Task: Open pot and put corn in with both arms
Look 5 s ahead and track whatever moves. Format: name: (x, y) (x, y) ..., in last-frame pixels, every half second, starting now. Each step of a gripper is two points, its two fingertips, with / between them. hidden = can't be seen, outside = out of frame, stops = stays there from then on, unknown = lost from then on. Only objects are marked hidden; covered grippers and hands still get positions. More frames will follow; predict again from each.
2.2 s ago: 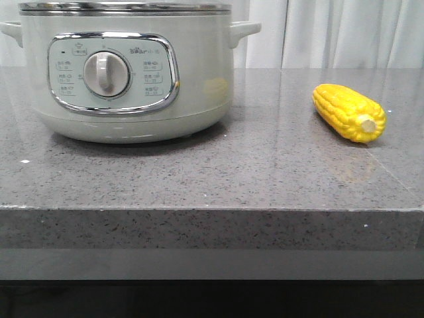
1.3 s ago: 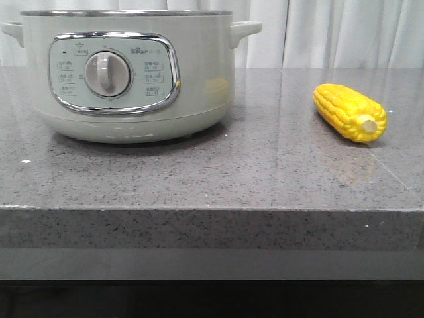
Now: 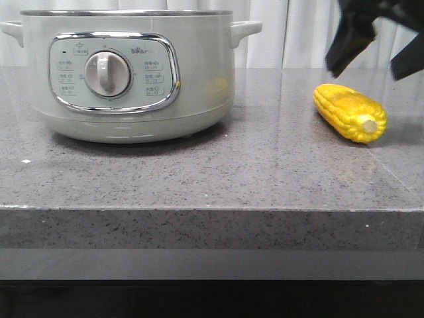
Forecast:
yellow corn cob: (348, 113) (346, 77) (344, 47) hidden (147, 29) hidden hidden hidden hidden hidden hidden
right gripper: (333, 74)/(396, 77) (322, 61)/(375, 58) (313, 50)/(358, 42) outside (125, 32)/(165, 25) (140, 14)/(195, 4) outside outside outside outside outside

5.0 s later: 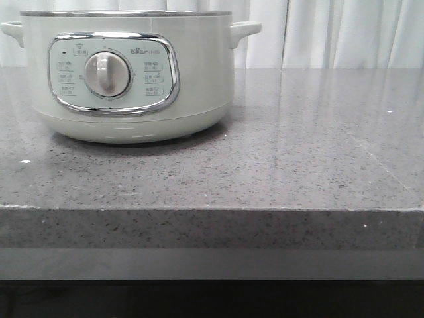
glass pot lid with metal rim: hidden hidden (135, 1) (122, 3) (126, 5) stops

